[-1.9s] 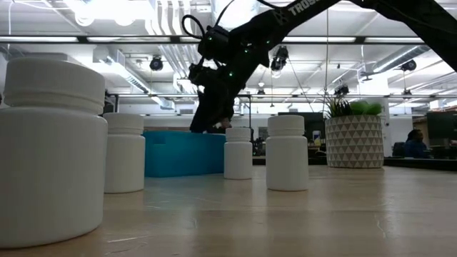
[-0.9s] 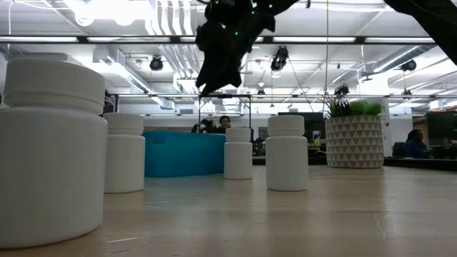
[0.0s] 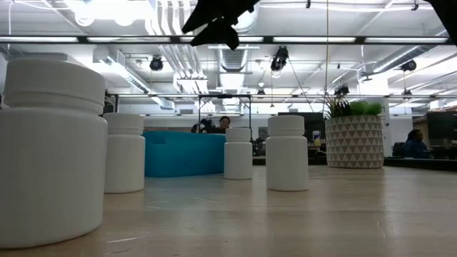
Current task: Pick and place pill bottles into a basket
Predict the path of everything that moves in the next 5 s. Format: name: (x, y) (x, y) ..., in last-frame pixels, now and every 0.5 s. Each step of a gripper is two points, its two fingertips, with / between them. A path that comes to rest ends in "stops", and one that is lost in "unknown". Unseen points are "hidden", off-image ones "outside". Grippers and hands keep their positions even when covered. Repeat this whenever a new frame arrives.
robot's left gripper: outside outside outside outside outside outside outside (151, 29)/outside (161, 23)/outside (168, 39)/(149, 10) (179, 32)/outside
robot's right gripper: (185, 30)/(191, 42) (195, 3)/(199, 17) (219, 4)/(224, 16) (230, 6)/(234, 17) (231, 6)/(235, 17) (232, 6)/(236, 17) (239, 2)/(242, 13) outside/(246, 7) outside outside outside

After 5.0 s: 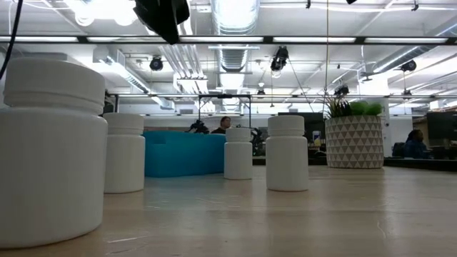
white pill bottle: (51, 153) (51, 153) (51, 153) (51, 153) (51, 153) (51, 153) (51, 153) (51, 153) (54, 153) (58, 153) (66, 111)
robot's left gripper: (179, 32)/outside (181, 48)/(165, 19) (152, 25)/outside outside outside (93, 47)/outside (112, 50)/outside (125, 89)/(20, 55) (127, 113)/(24, 90) (126, 107)/(57, 89) (114, 84)/(53, 63)

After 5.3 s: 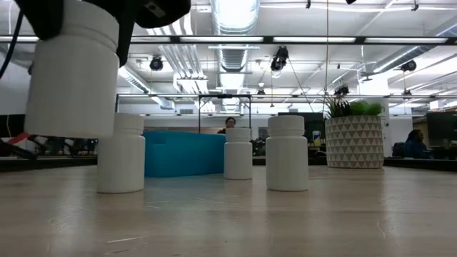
white pill bottle: (74, 70) (135, 59) (179, 55) (181, 81) (186, 105) (184, 121) (181, 136) hidden hidden hidden hidden
robot's left gripper: (123, 46)/(77, 19) (164, 41)/(146, 24) (190, 45)/(186, 35) (189, 72)/(187, 68) (191, 96)/(191, 93) (189, 113)/(189, 111) (187, 128)/(187, 127) (185, 133)/(185, 133) (185, 134)/(185, 134) (182, 120)/(182, 117) (177, 57)/(178, 48)

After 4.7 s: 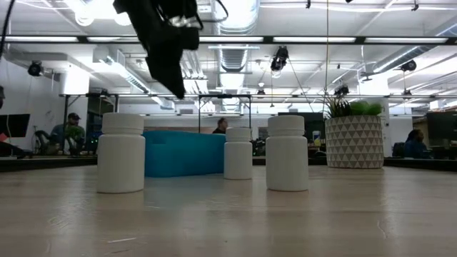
white pill bottle: (121, 153) (121, 153) (121, 153) (121, 153) (121, 153) (121, 153) (121, 153) (117, 153) (111, 153) (106, 153) (26, 153)
robot's left gripper: (183, 96)/(184, 91) (177, 37)/(176, 22) outside (160, 11)/outside (145, 69)/(120, 43) (145, 77)/(123, 54) (144, 93)/(123, 72) (134, 126)/(110, 108) (126, 117)/(113, 102) (127, 108)/(126, 107) (64, 94)/(64, 94)

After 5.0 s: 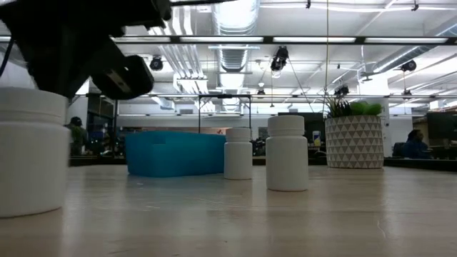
white pill bottle: (26, 153) (21, 153) (21, 153) (21, 153) (47, 153) (72, 153) (96, 153) (148, 156) (276, 162) (393, 167) (403, 167)
robot's left gripper: (64, 94)/(64, 94) (88, 58)/(88, 58) outside outside (37, 107)/outside (124, 63)/(93, 33) (119, 100)/(89, 81) (135, 138)/(109, 122) (76, 183)/(75, 182) (110, 83)/(108, 80) (155, 16)/outside

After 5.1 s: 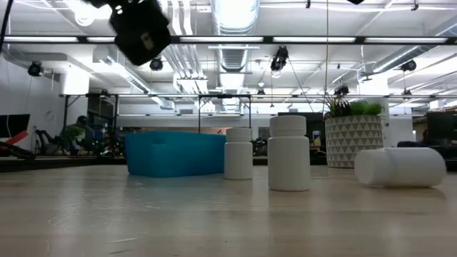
white pill bottle: (400, 167) (362, 165) (342, 163) (326, 162) (314, 161) (308, 161) (308, 161) (308, 161) (297, 136) (287, 87) (281, 55)
robot's left gripper: (169, 7)/outside outside outside outside outside outside outside outside outside (192, 2)/outside (206, 0)/outside
robot's right gripper: outside outside/(347, 19) (347, 62)/(331, 78) (345, 111)/(331, 121) (326, 152)/(316, 156) (315, 155)/(308, 161) (315, 160)/(309, 164) (315, 163)/(311, 165) (303, 144)/(301, 149) (293, 85)/(292, 92) (278, 35)/(275, 44)

